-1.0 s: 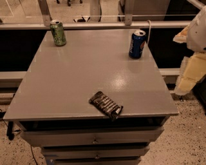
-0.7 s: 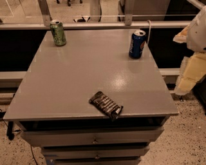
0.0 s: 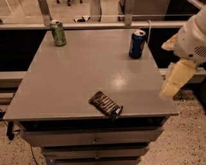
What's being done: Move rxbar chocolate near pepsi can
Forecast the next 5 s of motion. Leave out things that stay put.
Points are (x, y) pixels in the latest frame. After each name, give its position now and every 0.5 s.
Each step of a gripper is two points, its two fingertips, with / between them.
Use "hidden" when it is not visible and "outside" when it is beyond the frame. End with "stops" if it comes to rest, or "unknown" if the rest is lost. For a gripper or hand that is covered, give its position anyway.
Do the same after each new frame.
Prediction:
black rxbar chocolate bar: (106, 105) (106, 105) (106, 105) (106, 105) (106, 105) (106, 105) (106, 103) (109, 98) (112, 87) (111, 77) (109, 76)
robot gripper: (164, 97)/(162, 47) (143, 111)/(144, 61) (124, 130)/(127, 77) (113, 137)/(116, 84) (107, 137)/(110, 86) (105, 127)/(107, 91) (105, 117)/(106, 93) (109, 102)/(110, 91) (112, 87)/(113, 80) (110, 77)/(111, 70) (108, 75)/(109, 69)

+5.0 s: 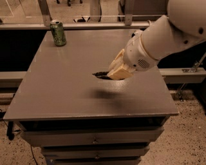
black rxbar chocolate bar: (109, 76) (105, 65) (100, 54) (100, 49) (107, 54) (115, 59) (121, 62) (122, 65) stops
robot gripper: (108, 75)/(109, 69) (104, 65)/(105, 59) (99, 55)/(100, 49) (98, 49)/(99, 44) (105, 55)/(107, 49) (113, 60)/(115, 54) (119, 63)/(121, 57) (120, 72)/(126, 56) (121, 77)/(134, 47) (122, 80)/(139, 43) (126, 79)/(146, 42)

